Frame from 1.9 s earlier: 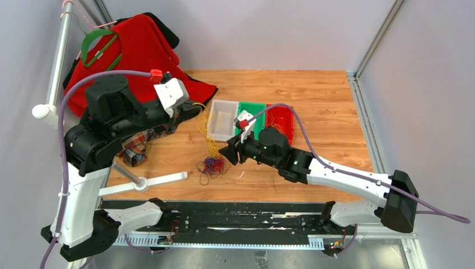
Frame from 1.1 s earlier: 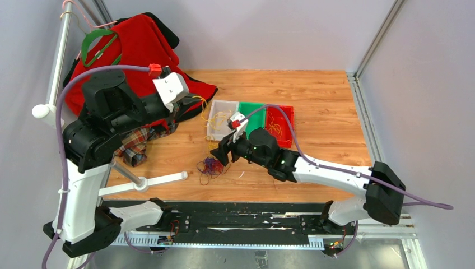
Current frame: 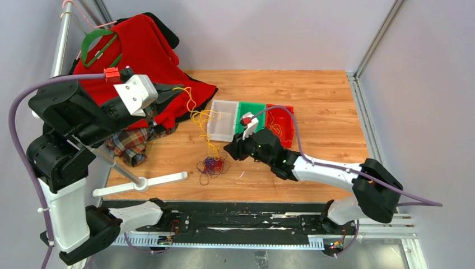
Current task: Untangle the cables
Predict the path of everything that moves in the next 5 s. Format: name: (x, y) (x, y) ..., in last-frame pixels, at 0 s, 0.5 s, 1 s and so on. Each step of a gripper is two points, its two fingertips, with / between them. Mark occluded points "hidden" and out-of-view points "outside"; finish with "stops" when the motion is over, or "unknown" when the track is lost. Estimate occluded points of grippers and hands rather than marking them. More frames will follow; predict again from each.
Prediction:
yellow cable: (200, 118) (198, 110) (196, 109) (203, 144) (230, 130) (256, 118) (272, 125) (277, 129) stops
yellow cable: (214, 152) (214, 152) (214, 152) (223, 153) stops
robot's left gripper: (186, 86)/(186, 86) (181, 75)/(181, 75) (179, 77)/(179, 77) (193, 113)/(193, 113) (203, 98)/(203, 98) (259, 96)/(259, 96) (279, 102)/(279, 102) (283, 105)/(283, 105) (273, 104)/(279, 122) (210, 95)/(224, 113) (166, 124)/(184, 136)
robot's right gripper: (224, 147)/(229, 144) (209, 141)/(218, 129) (204, 135)/(207, 131) (212, 121)/(212, 121) (246, 118)/(259, 113) (308, 110)/(323, 115) (313, 114)/(326, 119) (313, 116)/(325, 120) (308, 117)/(323, 121) (291, 126)/(305, 128) (244, 139)/(258, 137)

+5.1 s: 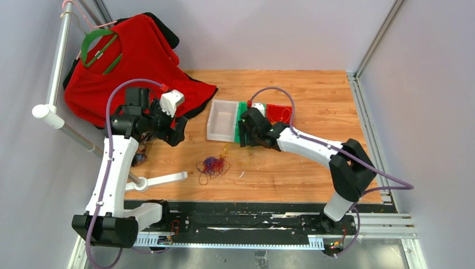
yellow cable: (224, 153) (224, 153) (230, 155) (229, 154) (227, 154) hidden hidden (235, 163) (218, 151) (214, 157) (222, 162)
robot's left gripper: (167, 125)/(184, 137) (171, 132)/(187, 145) (172, 132)/(188, 145) (174, 136)/(189, 149) (176, 135)/(190, 149) (176, 138)/(189, 152) (173, 138)/(187, 152) (172, 139)/(186, 154) (181, 141)/(193, 157) (193, 147)/(198, 156) (196, 154)/(196, 154)
robot's right gripper: (242, 141)/(257, 139) (231, 150)/(242, 148) (247, 163)/(253, 162) (246, 155)/(246, 155) (231, 146)/(244, 139) (232, 160)/(242, 151) (228, 164)/(235, 156) (228, 159)/(228, 158) (221, 148)/(221, 147) (203, 152)/(204, 151) (212, 163)/(217, 156)

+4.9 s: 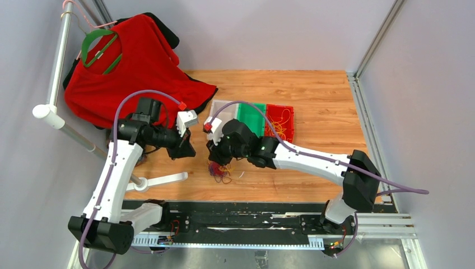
yellow cable: (223, 167) (218, 151) (220, 151) (221, 151) (221, 151) (218, 149) (210, 151) (203, 149) (195, 147) (190, 143) (188, 138)
red and purple cable tangle: (218, 170) (219, 160) (220, 160) (221, 160) (221, 160) (221, 162) (216, 166) (214, 170) (206, 171) stops
robot's left gripper: (196, 154)/(196, 154) (195, 155)/(195, 156) (192, 151)/(196, 160) (191, 151)/(196, 160) (190, 152)/(195, 162) (188, 145)/(197, 162) (190, 141)/(198, 160) (196, 142)/(202, 162) (201, 139)/(207, 149) (204, 145)/(204, 145) (202, 140)/(202, 140)
robot's right gripper: (209, 159)/(211, 155) (221, 166)/(229, 156) (239, 152)/(250, 146) (240, 156)/(251, 154) (239, 151)/(242, 151) (226, 134)/(227, 134) (207, 135)/(207, 135) (200, 136)/(200, 135) (189, 138)/(189, 138) (195, 141)/(203, 129) (207, 153)/(218, 139)

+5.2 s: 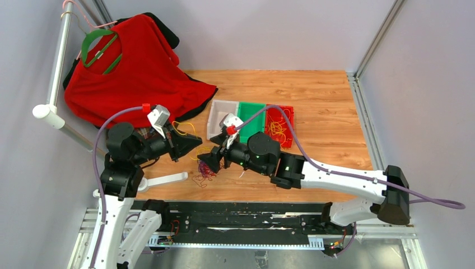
yellow cable: (187, 136) (186, 134) (186, 133) (190, 137) (193, 132) (193, 134) (202, 125) (221, 118) (278, 129) (280, 130) (281, 132)
red and purple cable tangle: (207, 170) (205, 168) (205, 166) (203, 204) stops
robot's left gripper: (202, 140)/(202, 140) (202, 140)/(202, 140) (203, 141)/(203, 141) (197, 129)/(197, 129) (199, 123)/(199, 123) (202, 129)/(202, 129) (203, 133)/(203, 133) (189, 124)/(203, 139) (186, 145)/(198, 164) (185, 145)/(195, 166) (184, 146)/(193, 167)
robot's right gripper: (198, 155)/(209, 140) (193, 147)/(207, 133) (190, 148)/(204, 137) (210, 164)/(221, 157) (219, 152)/(233, 143) (208, 145)/(217, 127) (193, 156)/(195, 147) (233, 121)/(234, 121) (287, 128)/(288, 128) (291, 132)/(293, 131) (285, 123)/(293, 121)

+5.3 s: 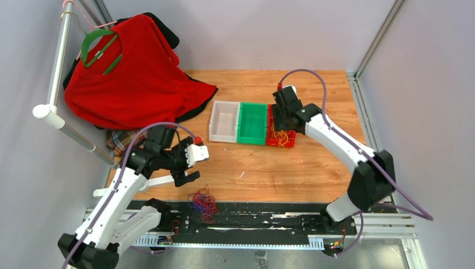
red and purple cable tangle: (203, 205) (205, 207) (210, 188) (215, 173) (216, 173) (222, 172) (230, 167) (226, 170) (225, 172) (220, 175) (218, 175)
robot's left gripper: (191, 157)/(195, 179) (202, 180)/(199, 198) (208, 169)/(208, 169) (209, 158)/(209, 158) (210, 159)/(210, 159) (210, 162)/(210, 162) (208, 152)/(213, 171) (217, 156)/(221, 167) (218, 167)/(218, 167) (217, 155)/(221, 166) (219, 157)/(221, 163)
robot's right gripper: (279, 127)/(292, 125) (271, 141)/(284, 139) (277, 134)/(280, 133) (259, 145)/(270, 143) (222, 166)/(231, 160) (219, 163)/(220, 163) (229, 159)/(230, 159) (220, 160)/(220, 160) (221, 160)/(222, 160) (219, 163)/(219, 162) (217, 164)/(217, 164)

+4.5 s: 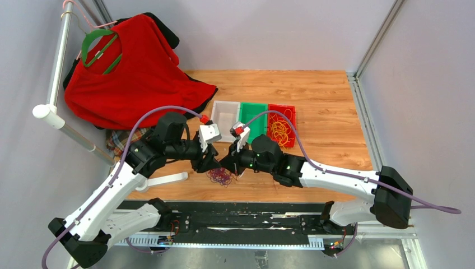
red and purple cable tangle: (220, 175) (217, 175) (220, 176) (218, 174) (209, 172) (213, 171) (231, 166) (239, 161) (232, 161) (223, 165) (216, 157)
robot's left gripper: (218, 155)/(221, 165) (220, 159)/(221, 164) (217, 164)/(217, 164) (215, 161)/(215, 161) (217, 161)/(217, 161) (219, 158)/(219, 158) (218, 147)/(218, 147) (209, 121)/(209, 121) (193, 83)/(193, 83) (193, 92)/(193, 92) (193, 128)/(193, 128)
robot's right gripper: (218, 164)/(218, 163) (217, 164)/(217, 164) (217, 165)/(218, 165) (217, 163)/(217, 162) (213, 156)/(222, 148) (211, 153)/(223, 146) (227, 164)/(238, 158) (238, 171)/(248, 167) (242, 174)/(250, 172) (242, 172)/(253, 168) (229, 162)/(239, 156)

